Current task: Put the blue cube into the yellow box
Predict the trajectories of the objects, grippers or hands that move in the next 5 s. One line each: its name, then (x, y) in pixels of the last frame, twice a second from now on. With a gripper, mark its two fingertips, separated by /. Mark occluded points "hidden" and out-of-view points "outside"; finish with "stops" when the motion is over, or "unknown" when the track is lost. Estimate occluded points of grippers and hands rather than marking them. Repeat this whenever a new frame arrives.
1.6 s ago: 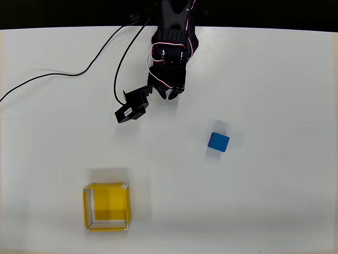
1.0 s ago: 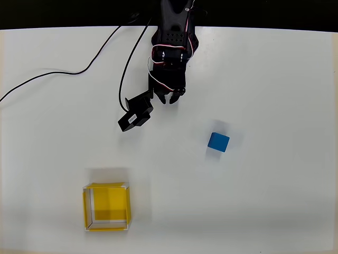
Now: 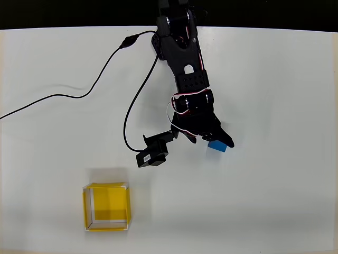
blue cube: (219, 142) (216, 143) (213, 144) (210, 144) (146, 172) (108, 197) (97, 206) (102, 206) (111, 205) stops
gripper: (196, 141)/(229, 149) (206, 138)/(235, 148) (210, 142)/(228, 147) (202, 146)/(215, 149) (140, 175)/(154, 180) (96, 200)/(110, 208) (88, 210)/(101, 217) (83, 208)/(108, 224) (103, 189)/(117, 196) (158, 149)/(161, 149) (165, 113)/(165, 113)

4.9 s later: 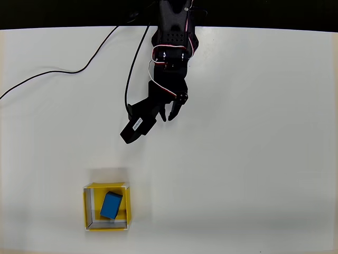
gripper: (166, 120)/(166, 120) (168, 98)/(168, 98) stops

